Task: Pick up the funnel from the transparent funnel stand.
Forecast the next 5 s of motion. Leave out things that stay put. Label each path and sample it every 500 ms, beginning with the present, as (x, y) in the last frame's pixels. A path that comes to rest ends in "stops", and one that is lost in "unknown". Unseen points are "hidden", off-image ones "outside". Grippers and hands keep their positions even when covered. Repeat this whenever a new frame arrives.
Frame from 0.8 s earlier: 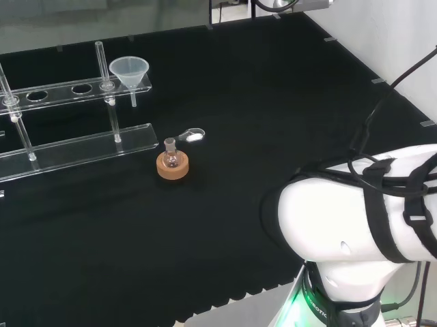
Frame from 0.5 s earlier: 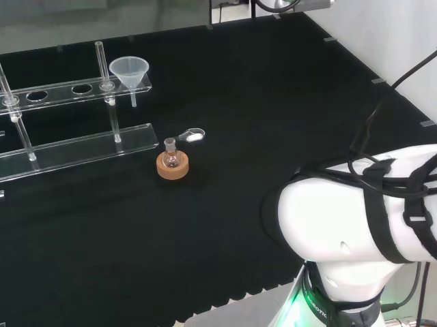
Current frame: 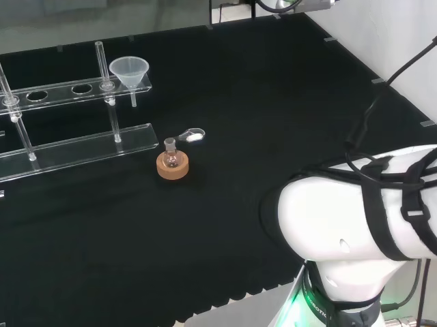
robot's hand: outside outside outside outside outside outside (52, 7) (87, 19) (100, 29) (101, 41) (106, 57)

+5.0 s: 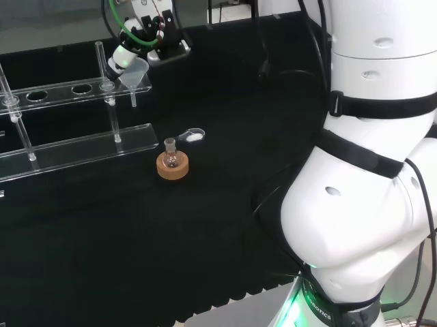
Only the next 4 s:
translucent plastic funnel: (130, 75) (130, 75) (130, 75) (130, 75) (130, 75) (130, 75) (133, 74) (131, 57) (129, 42)
robot's hand: (106, 57) (101, 61) (98, 67) (102, 68) (106, 73) (111, 74) (115, 73) (112, 54) (111, 36)

